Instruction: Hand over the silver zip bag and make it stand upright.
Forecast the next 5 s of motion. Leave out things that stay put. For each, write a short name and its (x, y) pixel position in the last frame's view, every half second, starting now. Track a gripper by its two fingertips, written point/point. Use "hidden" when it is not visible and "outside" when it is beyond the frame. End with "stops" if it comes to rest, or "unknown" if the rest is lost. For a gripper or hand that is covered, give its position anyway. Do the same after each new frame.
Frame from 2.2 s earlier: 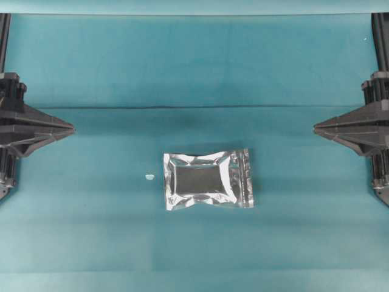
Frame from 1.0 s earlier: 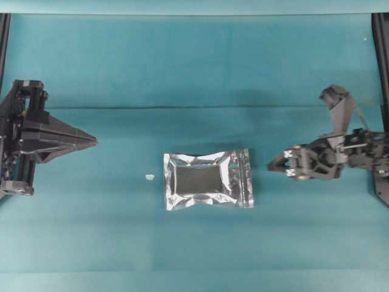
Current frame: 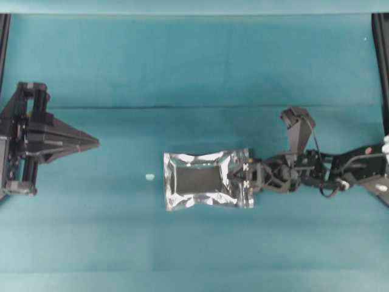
silver zip bag: (208, 179) (206, 180) (212, 183) (219, 182) (222, 171) (208, 168) (201, 165) (197, 164) stops
left gripper: (99, 141)/(99, 145) (100, 142)/(100, 145) (100, 142)/(100, 145) (100, 141)/(100, 145) (100, 140)/(100, 144) (99, 140)/(99, 144) (98, 142)/(98, 145) (100, 141)/(100, 144) (104, 136)/(103, 159) (125, 140)/(126, 172) (159, 146)/(161, 175)
right gripper: (228, 174)/(228, 178) (219, 176)/(219, 179) (217, 172)/(218, 175) (217, 168)/(218, 171) (215, 163)/(215, 166) (199, 161)/(199, 164) (191, 159)/(191, 162) (186, 159)/(186, 162) stops

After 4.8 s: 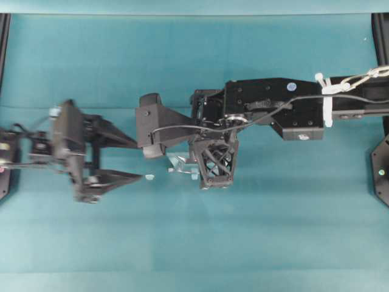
left gripper: (141, 145)/(143, 176) (178, 147)/(181, 173) (196, 153)/(198, 176) (198, 159)/(200, 175) (199, 165)/(200, 173) stops
right gripper: (185, 159)/(185, 162) (185, 159)/(185, 162) (185, 159)/(185, 162) (185, 159)/(185, 162) (185, 158)/(185, 162) (182, 151)/(183, 164) (183, 136)/(184, 161) (206, 125)/(205, 159) (239, 118)/(238, 157) (257, 117)/(255, 156) (268, 122)/(266, 161)

